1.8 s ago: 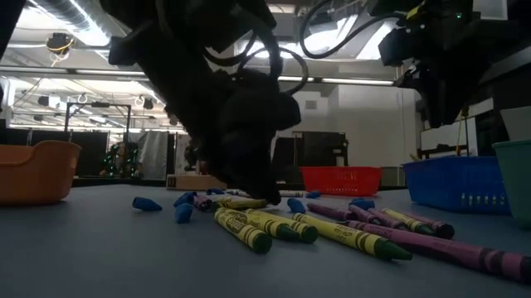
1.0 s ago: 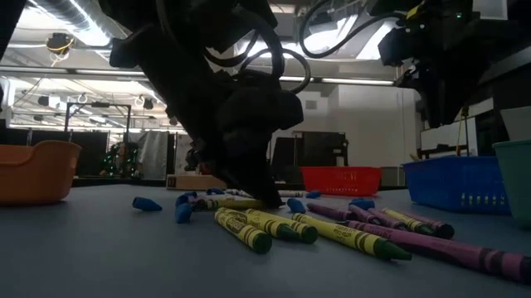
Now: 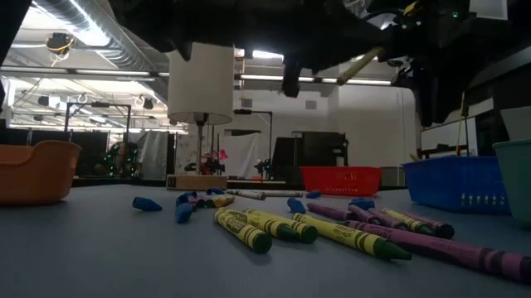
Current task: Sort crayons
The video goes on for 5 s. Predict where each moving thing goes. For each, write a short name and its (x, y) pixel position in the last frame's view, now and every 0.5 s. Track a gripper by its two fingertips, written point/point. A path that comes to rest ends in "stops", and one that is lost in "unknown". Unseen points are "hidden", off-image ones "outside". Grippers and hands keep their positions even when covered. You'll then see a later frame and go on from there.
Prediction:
green crayon with yellow-green wrapper: (363, 63) (410, 21) hidden hidden hidden hidden hidden hidden hidden hidden hidden
white crayon: (247, 195) (247, 195) (247, 195) (247, 195) (247, 195) (247, 195) (247, 195) (247, 195) (248, 195) (257, 189) (291, 162)
robot's left gripper: (386, 40)/(387, 39) outside outside outside outside (502, 40)/(515, 16) (352, 125)/(354, 120) (285, 154)/(281, 154) (255, 192)/(248, 192) (250, 203)/(244, 204) (250, 204)/(250, 204)
robot's right gripper: (437, 124)/(426, 127) (431, 112)/(421, 113) (402, 73)/(394, 75) (392, 65)/(386, 67) (393, 65)/(386, 67) (395, 66)/(389, 68) (400, 68)/(393, 70) (397, 67)/(390, 69) (395, 66)/(388, 68) (393, 66)/(386, 68) (422, 72)/(415, 75)

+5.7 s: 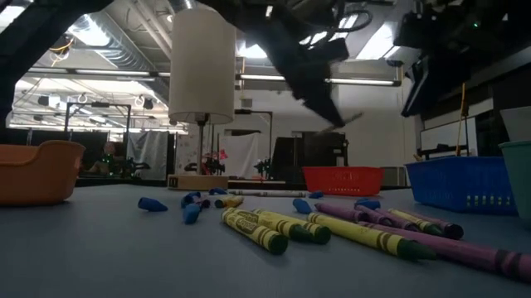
white crayon: (340, 124) (352, 101) (348, 106) hidden hidden hidden hidden hidden hidden hidden hidden
robot's left gripper: (343, 123)/(343, 123) (355, 98)/(356, 98) (351, 102)/(352, 102) (352, 101)/(357, 101) (342, 89)/(347, 87) (307, 57)/(307, 49) (229, 86)/(227, 77) (216, 105)/(214, 97) stops
robot's right gripper: (409, 115)/(404, 117) (396, 106)/(392, 109) (396, 107)/(392, 109) (396, 106)/(392, 109) (396, 106)/(392, 109) (396, 106)/(392, 109) (395, 106)/(391, 108) (392, 104)/(388, 107) (331, 48)/(330, 56) (275, 84)/(279, 94) (236, 143)/(246, 152)

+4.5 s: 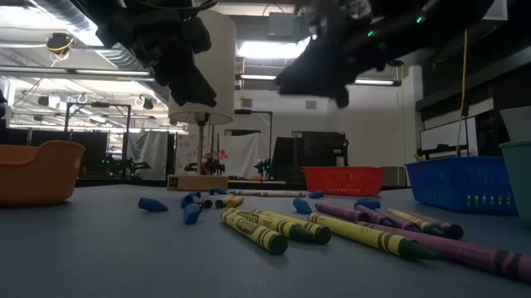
robot's right gripper: (275, 84)/(279, 94) (236, 143)/(246, 152) (228, 166)/(241, 173) (235, 188)/(247, 193) (237, 190)/(250, 196) (236, 185)/(249, 191) (238, 181)/(251, 186) (236, 180)/(249, 185) (232, 184)/(245, 189) (224, 201)/(239, 204) (225, 199)/(239, 203)

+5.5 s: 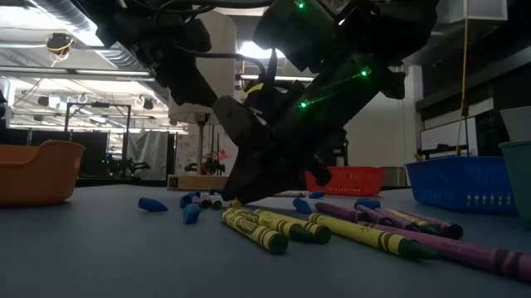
yellow crayon: (235, 203) (240, 203) (241, 203) (242, 203) (248, 203) (256, 197) (327, 161) (414, 117) (453, 114) hidden hidden
robot's left gripper: (218, 106)/(216, 99) (218, 106)/(216, 99) (218, 106)/(216, 99) (218, 106)/(216, 99) (218, 106)/(216, 99) (218, 106)/(216, 99) (218, 106)/(216, 99) (218, 105)/(217, 98) (218, 105)/(217, 98) (223, 95)/(217, 86) (222, 146)/(208, 144)
robot's right gripper: (226, 200)/(240, 204) (233, 202)/(244, 205) (229, 197)/(230, 197) (227, 197)/(233, 199) (235, 205)/(244, 206) (242, 202)/(245, 202) (294, 128)/(294, 128) (406, 108)/(406, 108) (456, 125)/(452, 126) (457, 125)/(448, 126) (452, 124)/(443, 126)

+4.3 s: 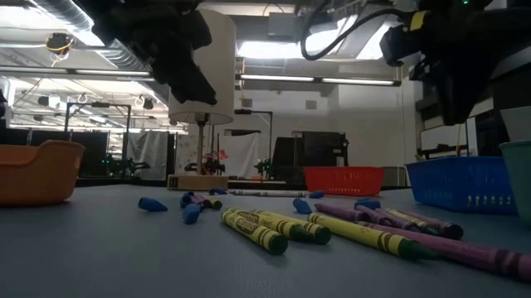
green crayon with yellow-green wrapper: (212, 202) (212, 202) (212, 202) (212, 202) (228, 202) (274, 202) (288, 202) stops
purple crayon: (196, 202) (196, 202) (196, 202) (196, 202) (197, 202) (197, 202) (197, 188) (170, 103) hidden hidden hidden
purple crayon: (202, 202) (202, 202) (202, 202) (202, 202) (217, 202) (256, 201) (260, 201) (250, 201) stops
blue eraser cap: (187, 201) (187, 201) (187, 201) (183, 202) (173, 202) (166, 202) stops
robot's left gripper: (218, 103)/(214, 95) (221, 113)/(208, 106) (217, 186)/(203, 188) (205, 198)/(190, 201) (187, 208)/(171, 210) (180, 210)/(173, 211) (202, 188)/(201, 188) (158, 104)/(157, 104) (33, 90)/(32, 89) outside outside
robot's right gripper: (459, 125)/(451, 126) (455, 125)/(446, 126) (450, 124)/(442, 126) (447, 124)/(439, 126) (447, 124)/(438, 126) (447, 124)/(438, 126) (406, 114)/(400, 119) (369, 95)/(366, 103) (329, 82)/(331, 89) (294, 131)/(299, 134) (284, 184)/(290, 182)

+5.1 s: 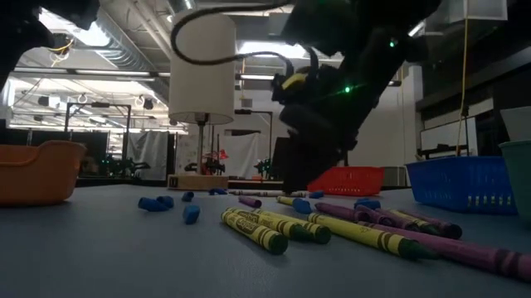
green crayon with yellow-green wrapper: (290, 202) (296, 201) (295, 201) (340, 143) (435, 77) hidden hidden hidden hidden hidden hidden
robot's left gripper: outside outside (100, 91)/(98, 87) (172, 78)/(173, 74) (181, 82)/(182, 79) (180, 82)/(182, 79) (180, 82)/(181, 79) (180, 82)/(181, 79) (180, 82)/(181, 79) (178, 68)/(178, 63) (160, 51)/(158, 45)
robot's right gripper: (285, 192)/(292, 189) (285, 207)/(291, 205) (289, 207)/(291, 206) (324, 148)/(324, 148) (416, 79)/(415, 80) outside outside outside (457, 58)/(440, 59) (321, 102)/(316, 99) (287, 125)/(285, 125)

